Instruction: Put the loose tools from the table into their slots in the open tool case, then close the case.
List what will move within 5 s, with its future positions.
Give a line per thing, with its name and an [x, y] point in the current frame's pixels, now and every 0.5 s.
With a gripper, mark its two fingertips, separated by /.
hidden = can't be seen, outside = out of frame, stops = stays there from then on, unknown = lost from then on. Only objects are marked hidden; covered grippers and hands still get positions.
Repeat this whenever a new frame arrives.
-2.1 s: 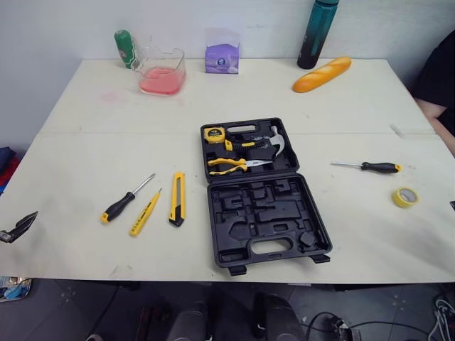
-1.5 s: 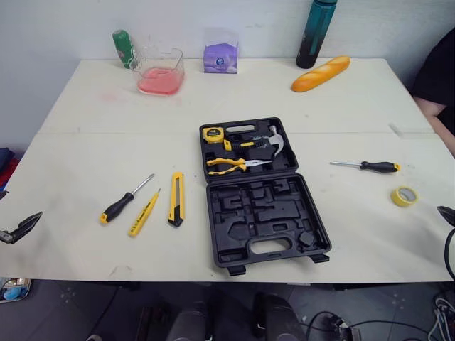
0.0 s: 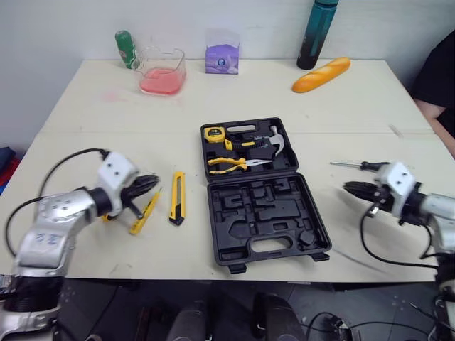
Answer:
black plastic tool case: [261, 193] [263, 193] [265, 197] [267, 202] [269, 206] [270, 208] [267, 208] [261, 208] [256, 207] [258, 208] [261, 208]
black and yellow flathead screwdriver: [125, 200] [128, 199] [131, 196] [133, 194] [135, 193] [135, 193] [131, 197] [122, 202] [117, 205] [118, 204] [122, 202]
black and yellow Phillips screwdriver: [369, 166] [371, 167] [375, 169] [379, 171] [381, 172] [380, 172] [375, 170] [365, 165] [359, 163] [361, 164] [366, 165]
yellow tape roll: hidden [407, 198] hidden hidden hidden hidden [410, 201] [400, 195] [394, 191] [393, 191] hidden
left gripper: [156, 175]/[159, 179] [193, 186]/[195, 189] [206, 187]/[208, 190] [215, 186]/[216, 190] [220, 186]/[221, 190] [199, 181]/[201, 188] [133, 178]/[139, 192] [50, 194]/[64, 211] [0, 199]/[26, 219] [26, 196]/[58, 215] [81, 202]/[104, 221]
right gripper: [345, 183]/[343, 187] [310, 169]/[309, 172] [306, 174]/[305, 177] [309, 183]/[309, 186] [312, 190]/[312, 194] [333, 188]/[331, 193] [364, 181]/[360, 188] outside outside [405, 166]/[384, 197] [322, 165]/[313, 207]

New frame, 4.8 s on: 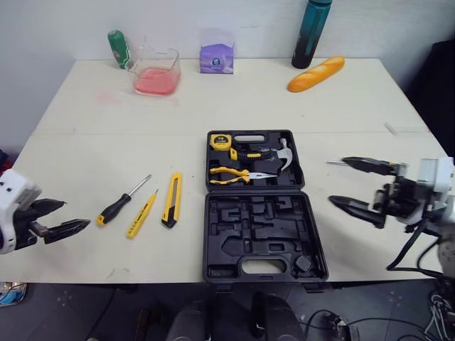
black and yellow flathead screwdriver: [122, 202] [123, 202] [122, 202] [153, 182] [198, 171] [252, 195] [252, 198] [251, 197] stops
black and yellow Phillips screwdriver: [365, 165] [368, 166] [366, 166] [370, 166] [373, 167] stops
left gripper: [66, 202]/[91, 221] [104, 201]/[124, 220] [114, 206]/[124, 217] [146, 184]/[150, 196] [186, 172]/[188, 187] [234, 192]/[232, 204] [242, 192]/[240, 204] [242, 191]/[239, 203] [241, 191]/[239, 203] [242, 190]/[240, 202] [246, 184]/[243, 202]
right gripper: [341, 159]/[328, 198] [294, 175]/[291, 222] [293, 180]/[290, 227] [304, 180]/[298, 225] [314, 184]/[307, 226] [339, 195]/[328, 232] [345, 202]/[332, 240] [344, 201]/[331, 238] [343, 199]/[329, 236] stops

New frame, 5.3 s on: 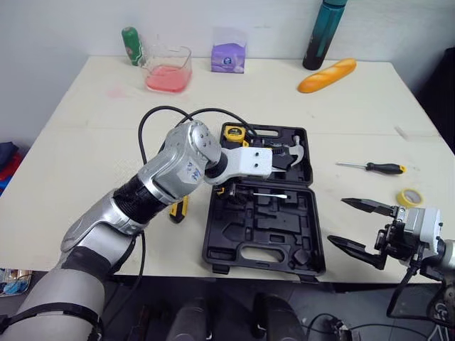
black and yellow flathead screwdriver: [247, 193] [250, 194] [250, 194] [248, 195] [247, 197] [247, 199] [246, 198] [243, 198] [243, 197] [241, 197] [239, 197]
black and yellow Phillips screwdriver: [374, 168] [377, 169] [377, 169] [374, 170] [371, 172] [369, 173] [370, 171] [368, 168] [367, 167] [365, 166] [363, 165]
yellow tape roll: [409, 198] [412, 200] [412, 200] [409, 200] [406, 201] [405, 203] [406, 200] [404, 197] [403, 196] [401, 195] [400, 193]
left gripper: [250, 177]/[246, 204] [242, 173]/[241, 175] [255, 185]/[254, 188] [256, 189]/[255, 193] [257, 193]/[255, 197] [249, 186]/[249, 194] [187, 159]/[197, 182] [53, 192]/[87, 210] [11, 211]/[51, 227] [68, 184]/[101, 205] [124, 156]/[151, 184]
right gripper: [341, 200]/[327, 237] [338, 195]/[323, 232] [339, 195]/[325, 232] [339, 196]/[324, 233] [339, 198]/[324, 234] [349, 196]/[332, 228] [397, 194]/[377, 218] [454, 206]/[450, 224] outside outside [407, 143]/[379, 166]

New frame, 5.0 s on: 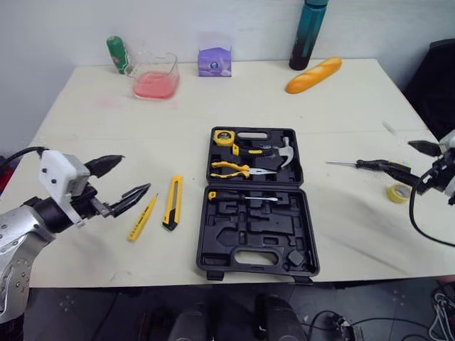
black and yellow Phillips screwdriver: [363, 165] [363, 164] [363, 163] [359, 164] [358, 171] [360, 173] [361, 174] [361, 173] [361, 170] [357, 178] [360, 193]
yellow tape roll: [400, 193] [399, 193] [399, 192] [396, 190] [394, 191] [396, 192] [398, 193] [400, 196] [402, 201] stops
left gripper: [124, 156]/[151, 184] [159, 162]/[181, 194] [193, 167]/[211, 204] [192, 169]/[210, 207] [191, 172]/[210, 209] [192, 175]/[210, 213] [193, 178]/[210, 216] [194, 179]/[211, 217] [198, 178]/[214, 218] [198, 181]/[212, 220] [202, 187]/[213, 227]
right gripper: [407, 143]/[379, 166] [390, 148]/[371, 168] [372, 153]/[363, 171] [355, 161]/[349, 177] [348, 166]/[343, 171] [360, 166]/[354, 177] [369, 170]/[362, 182] [370, 174]/[364, 183] [364, 174]/[360, 178] [359, 183]/[356, 187] [359, 198]/[357, 203]

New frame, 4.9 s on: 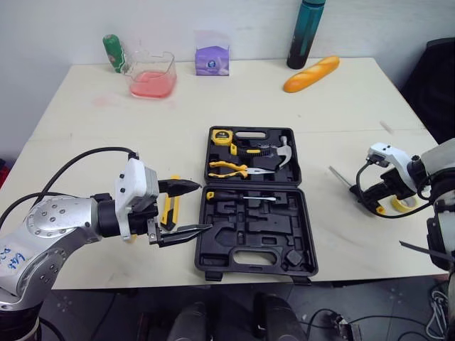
black and yellow Phillips screwdriver: [360, 193] [360, 195] [364, 197] [369, 195] [370, 192] [371, 193] [360, 190] [319, 186] [300, 192] [285, 201] [272, 207]
yellow tape roll: [404, 202] [406, 204] [410, 207] [409, 206] [408, 204] [411, 206] [413, 206] [418, 208] hidden hidden hidden
left gripper: [201, 186]/[213, 226] [204, 190]/[215, 230] [208, 190]/[217, 231] [211, 190]/[217, 232] [214, 191]/[221, 234] [215, 191]/[222, 235] [213, 189]/[219, 235] [194, 196]/[199, 239] [186, 200]/[192, 243] [179, 205]/[187, 246] [174, 208]/[184, 247]
right gripper: [360, 197]/[358, 201] [356, 205]/[353, 209] [378, 199]/[369, 218] [385, 200]/[369, 219] [380, 197]/[362, 213] [385, 200]/[368, 213] [376, 199]/[367, 208] [342, 187]/[337, 203] [321, 189]/[317, 206] [302, 196]/[299, 212] [287, 201]/[285, 217]

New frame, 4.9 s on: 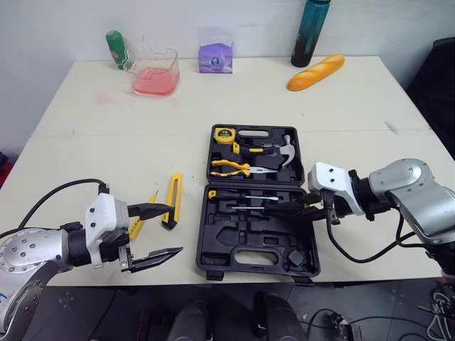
black plastic tool case: [257, 201] [255, 201] [255, 201] [257, 201] [257, 201] [251, 202] stops
black and yellow flathead screwdriver: [240, 196] [238, 195] [238, 195] [240, 195] [240, 195] [235, 197] stops
black and yellow Phillips screwdriver: [273, 207] [268, 207] [269, 209] [271, 209] [270, 209] [263, 209] stops
yellow tape roll: hidden hidden [414, 205] [418, 207] [417, 206] [407, 206] [402, 205] hidden [402, 201] [404, 202] [407, 203]
left gripper: [174, 208]/[183, 248] [174, 205]/[184, 245] [174, 205]/[185, 245] [178, 203]/[188, 243] [178, 203]/[188, 243] [176, 205]/[188, 245] [145, 199]/[162, 234] [77, 205]/[99, 231] [13, 224]/[36, 241] [44, 224]/[69, 238] [98, 220]/[126, 232]
right gripper: [287, 201]/[285, 217] [285, 199]/[283, 217] [297, 185]/[299, 208] [266, 201]/[265, 205] [262, 203]/[261, 207] [257, 206]/[256, 210] [285, 190]/[281, 205] [357, 181]/[342, 204] [425, 194]/[398, 214] [385, 193]/[366, 222] [318, 189]/[312, 230]

